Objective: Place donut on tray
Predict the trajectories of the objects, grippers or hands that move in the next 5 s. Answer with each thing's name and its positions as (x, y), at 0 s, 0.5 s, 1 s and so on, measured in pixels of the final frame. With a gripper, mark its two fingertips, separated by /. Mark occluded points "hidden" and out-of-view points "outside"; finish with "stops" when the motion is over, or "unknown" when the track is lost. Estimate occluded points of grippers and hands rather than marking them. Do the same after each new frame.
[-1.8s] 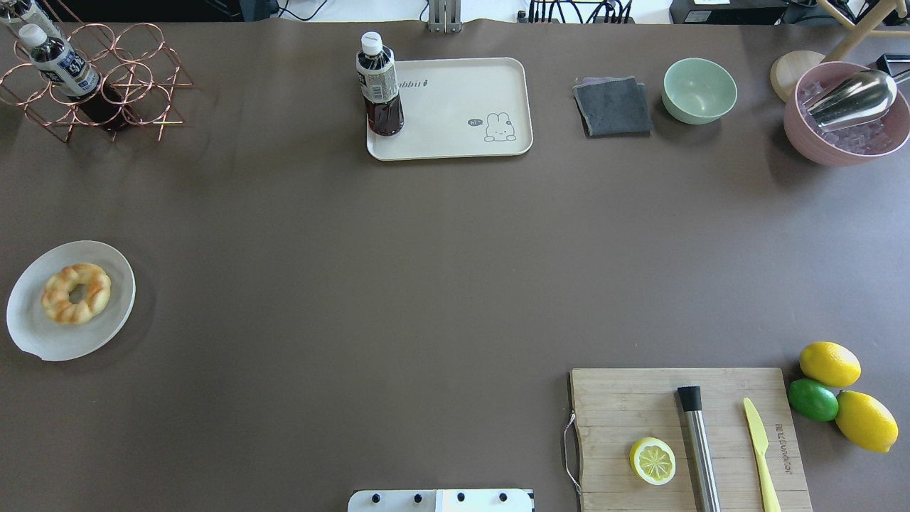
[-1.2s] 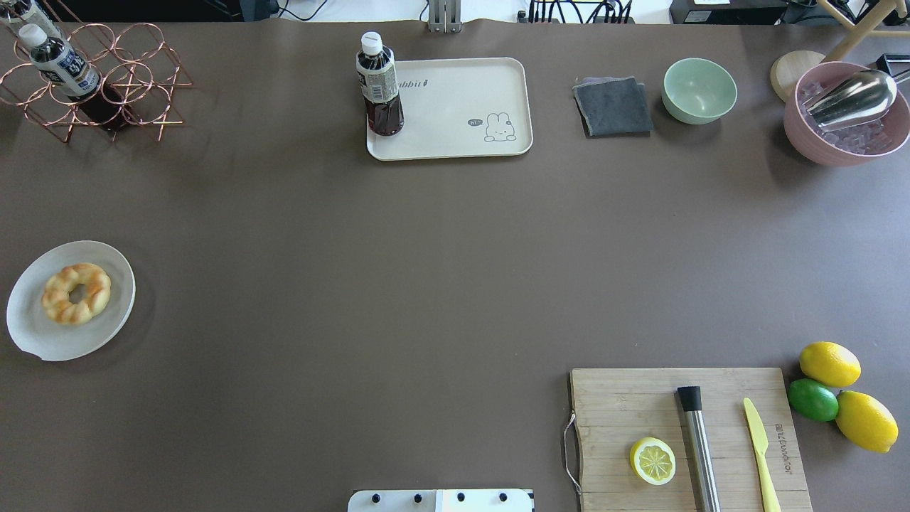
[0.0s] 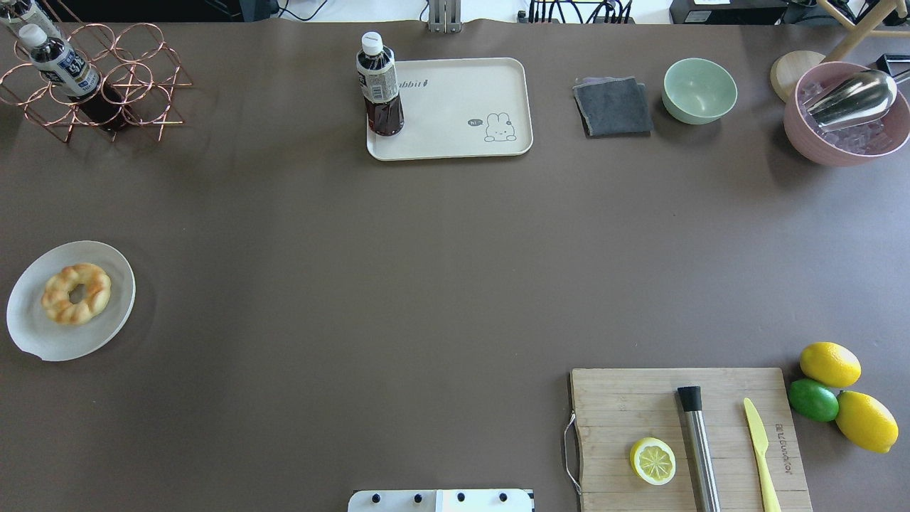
white plate: (71, 300) (71, 300) (71, 300) (71, 300) (71, 300) (71, 300) (71, 296) (102, 282) (150, 261) (248, 226) (356, 207)
golden twisted donut: (77, 293) (77, 293) (77, 293) (77, 293) (77, 293) (77, 293) (77, 288) (106, 275) (153, 254) (245, 219) (346, 199)
robot's left gripper: outside outside outside/(13, 259) outside/(30, 270) outside/(25, 277) (6, 283)/(29, 285) (21, 286)/(24, 286) (38, 289)/(40, 289) (84, 257)/(85, 257) (176, 230)/(178, 230) (283, 210)/(285, 210)
robot's right gripper: outside outside outside outside outside outside outside outside outside (789, 160)/(847, 168) (712, 160)/(772, 177)

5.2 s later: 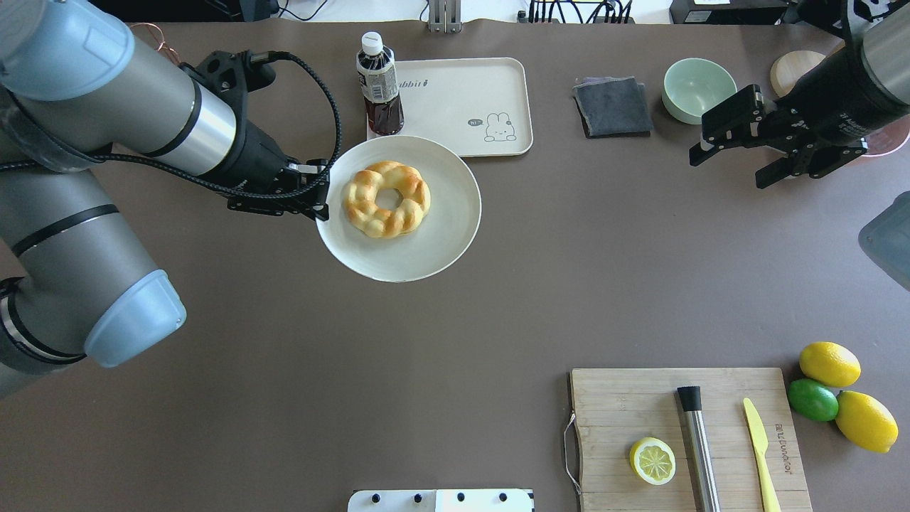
white plate: (400, 208) (470, 212) (512, 208) (522, 207) (526, 210) (529, 211) (530, 212) (530, 213) (529, 214) (526, 208) (519, 177)
golden twisted donut: (387, 199) (454, 203) (494, 199) (505, 199) (508, 201) (511, 202) (512, 203) (511, 203) (512, 202) (516, 195) (510, 167)
robot's left gripper: (324, 214)/(326, 214) (388, 223)/(390, 222) (428, 222)/(431, 222) (437, 222)/(440, 221) (440, 226)/(443, 225) (441, 226)/(444, 226) (442, 226)/(444, 226) (442, 227)/(445, 226) (430, 230)/(458, 221) (400, 233)/(469, 211) (357, 213)/(425, 186)
robot's right gripper: (691, 162)/(751, 180) (661, 175)/(722, 191) (631, 179)/(691, 195) (610, 189)/(667, 204) (595, 203)/(650, 216) (591, 213)/(633, 223) (607, 222)/(609, 223) (606, 223)/(608, 223) (606, 224)/(607, 224) (606, 224)/(608, 225) (603, 215)/(605, 215)

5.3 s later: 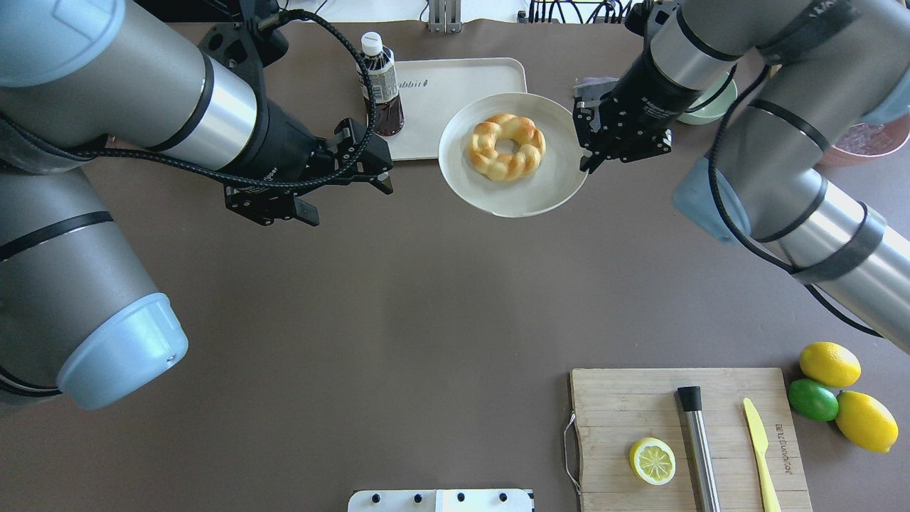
white plate: (515, 155) (502, 102) (482, 91) (466, 96) (464, 102) stops
golden twisted donut: (506, 146) (496, 97) (480, 85) (466, 90) (465, 96) stops
robot's left gripper: (321, 215)/(387, 187) (289, 220)/(357, 191) (278, 213)/(346, 182) (276, 216)/(345, 185) (271, 218)/(341, 187) (216, 191)/(287, 171) (65, 127)/(144, 138) outside outside outside outside
robot's right gripper: (584, 179)/(586, 180) (555, 128)/(556, 129) (525, 114)/(526, 115) (496, 135)/(497, 136) (485, 122)/(491, 129) (469, 81)/(505, 112) (529, 92)/(586, 113) (691, 116)/(756, 122) (871, 118)/outside outside outside

